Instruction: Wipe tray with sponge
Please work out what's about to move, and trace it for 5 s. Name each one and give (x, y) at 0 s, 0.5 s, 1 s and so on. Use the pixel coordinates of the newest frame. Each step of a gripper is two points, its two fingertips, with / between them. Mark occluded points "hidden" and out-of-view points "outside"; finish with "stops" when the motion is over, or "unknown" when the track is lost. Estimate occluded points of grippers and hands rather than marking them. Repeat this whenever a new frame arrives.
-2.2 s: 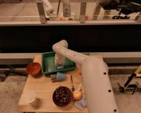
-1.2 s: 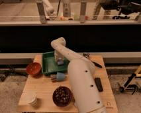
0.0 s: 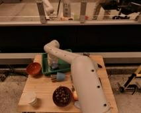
blue-gray sponge: (54, 66) (58, 67) (60, 65) (62, 62) (57, 63) (55, 65) (59, 66) (60, 65) (58, 64) (56, 62) (54, 65)
robot's right gripper: (53, 63)/(53, 63) (57, 64)/(57, 65) (62, 62)/(61, 63) (62, 59)/(62, 59) (56, 59)/(55, 60) (52, 63)/(51, 63) (58, 64)/(57, 64) (63, 62)/(63, 62) (62, 58)/(62, 58) (55, 58)/(54, 59) (51, 63)/(51, 64)

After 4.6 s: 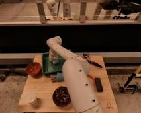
blue-gray sponge: (55, 62) (53, 66) (59, 67) (64, 65) (63, 62) (58, 63) (54, 65) (59, 66) (64, 65) (63, 61) (55, 63)
robot's right gripper: (53, 59)/(52, 60) (52, 64)/(51, 64) (58, 64)/(57, 65) (63, 62)/(63, 62) (62, 59)/(61, 59) (55, 59)/(55, 60) (52, 64)/(51, 64) (58, 64)/(57, 64) (63, 62)/(63, 62) (60, 58)/(60, 59) (53, 60)/(53, 60)

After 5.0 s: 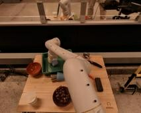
blue-gray sponge: (55, 63) (59, 64) (63, 66) (62, 63) (60, 61) (55, 64) (59, 66) (62, 66) stops
robot's right gripper: (53, 60)/(53, 60) (55, 63)/(54, 64) (61, 63)/(60, 63) (64, 59)/(63, 60) (58, 58)/(58, 59) (53, 61)/(52, 62) (57, 63)/(56, 63) (61, 63)/(60, 63) stops

